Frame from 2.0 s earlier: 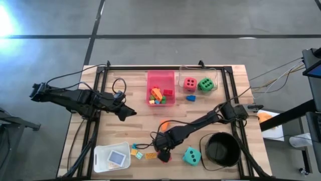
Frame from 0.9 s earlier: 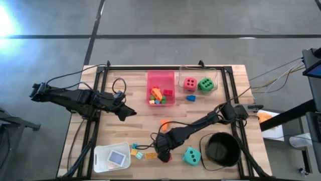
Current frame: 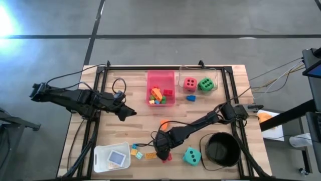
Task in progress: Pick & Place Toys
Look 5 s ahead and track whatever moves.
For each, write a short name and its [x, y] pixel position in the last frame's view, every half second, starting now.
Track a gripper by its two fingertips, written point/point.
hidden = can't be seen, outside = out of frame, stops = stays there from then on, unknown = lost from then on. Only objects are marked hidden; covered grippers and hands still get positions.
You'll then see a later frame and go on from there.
robot's right gripper: [164, 148]/[167, 144] [165, 148]/[167, 144] [166, 147]/[169, 144] [167, 147]/[169, 144] [163, 138]/[165, 134] [158, 113]/[160, 109] [160, 93]/[163, 90] [163, 92]/[165, 89] [166, 95]/[167, 92] [167, 100]/[169, 97] [168, 101]/[170, 98]

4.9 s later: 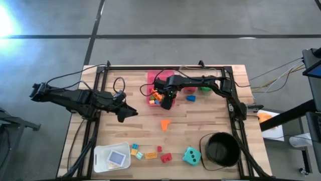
robot's left gripper: [137, 111]/[138, 114] [137, 111]/[138, 114] [137, 111]/[138, 114] [137, 112]/[138, 115] [137, 112]/[138, 115] [136, 112]/[138, 115] [135, 114]/[137, 116] [138, 113]/[138, 118] [132, 120]/[130, 125] [128, 122]/[125, 128] [127, 123]/[124, 129]
robot's right gripper: [168, 101]/[170, 98] [168, 101]/[169, 98] [167, 103]/[170, 96] [162, 96]/[167, 89] [161, 95]/[167, 88] [159, 97]/[164, 90] [163, 102]/[169, 95] [161, 112]/[169, 108] [159, 124]/[168, 119] [161, 127]/[168, 121] [161, 127]/[168, 121]

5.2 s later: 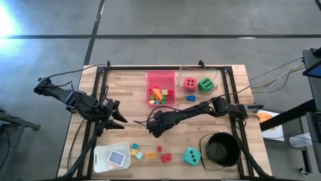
robot's left gripper: [127, 123]/[124, 129] [127, 123]/[124, 129] [129, 120]/[126, 126] [137, 117]/[134, 123] [138, 113]/[136, 118] stops
robot's right gripper: [162, 126]/[167, 122] [163, 127]/[166, 125] [164, 112]/[167, 110] [159, 92]/[162, 90] [158, 88]/[160, 86] [157, 86]/[160, 84] [156, 85]/[158, 84] [157, 89]/[160, 87] stops

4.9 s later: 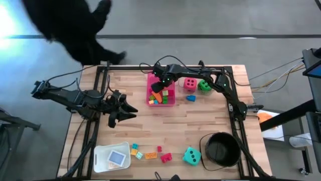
robot's left gripper: [138, 112]/[136, 117] [138, 112]/[136, 117] [138, 112]/[136, 117] [138, 112]/[137, 117] [137, 113]/[137, 118] [141, 120]/[141, 125] stops
robot's right gripper: [160, 88]/[162, 86] [159, 88]/[162, 86] [158, 89]/[164, 85] [161, 86]/[166, 82] [169, 90]/[175, 84] [182, 101]/[188, 95] [191, 113]/[196, 107] [189, 103]/[197, 104] [188, 97]/[195, 99] stops

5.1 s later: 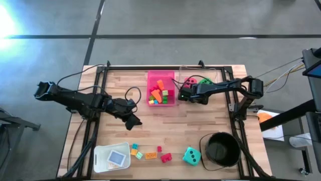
robot's left gripper: [140, 121]/[142, 124] [140, 121]/[142, 124] [140, 121]/[142, 124] [140, 121]/[142, 125] [139, 121]/[139, 125] [136, 125]/[135, 129] [132, 127]/[131, 131] [133, 125]/[132, 129] stops
robot's right gripper: [186, 98]/[193, 99] [186, 100]/[193, 101] [182, 105]/[189, 104] [172, 97]/[178, 96] [157, 87]/[163, 85] [151, 86]/[156, 82] [151, 85]/[156, 81] [153, 80]/[160, 78] [152, 75]/[158, 74] [153, 77]/[159, 75] [156, 84]/[162, 82]

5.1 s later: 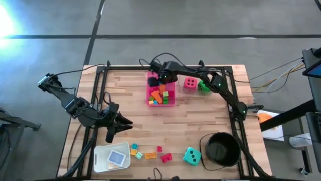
robot's left gripper: [133, 124]/[133, 128] [133, 124]/[133, 128] [133, 124]/[133, 128] [132, 123]/[133, 127] [134, 122]/[134, 127] [143, 123]/[143, 131] [151, 136]/[151, 145] [152, 150]/[150, 159] [154, 152]/[152, 161] stops
robot's right gripper: [156, 85]/[163, 83] [158, 87]/[164, 85] [156, 87]/[165, 85] [159, 88]/[168, 83] [163, 88]/[172, 81] [183, 93]/[193, 86] [192, 98]/[200, 91] [198, 101]/[205, 95] stops

